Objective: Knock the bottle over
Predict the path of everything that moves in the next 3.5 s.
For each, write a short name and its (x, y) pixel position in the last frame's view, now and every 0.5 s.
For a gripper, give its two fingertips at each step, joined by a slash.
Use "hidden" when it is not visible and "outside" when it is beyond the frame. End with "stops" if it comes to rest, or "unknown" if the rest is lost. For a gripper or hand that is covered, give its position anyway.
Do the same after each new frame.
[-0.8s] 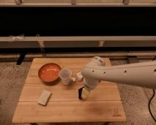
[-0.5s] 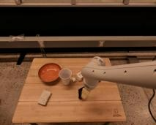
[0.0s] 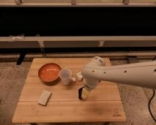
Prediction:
robot's right gripper: (83, 97)/(93, 83) (83, 97)/(93, 83) (83, 97)/(93, 83) (84, 97)/(94, 83) (85, 108)/(94, 92) (81, 117)/(88, 99) (79, 116)/(85, 98) (79, 111)/(85, 94)

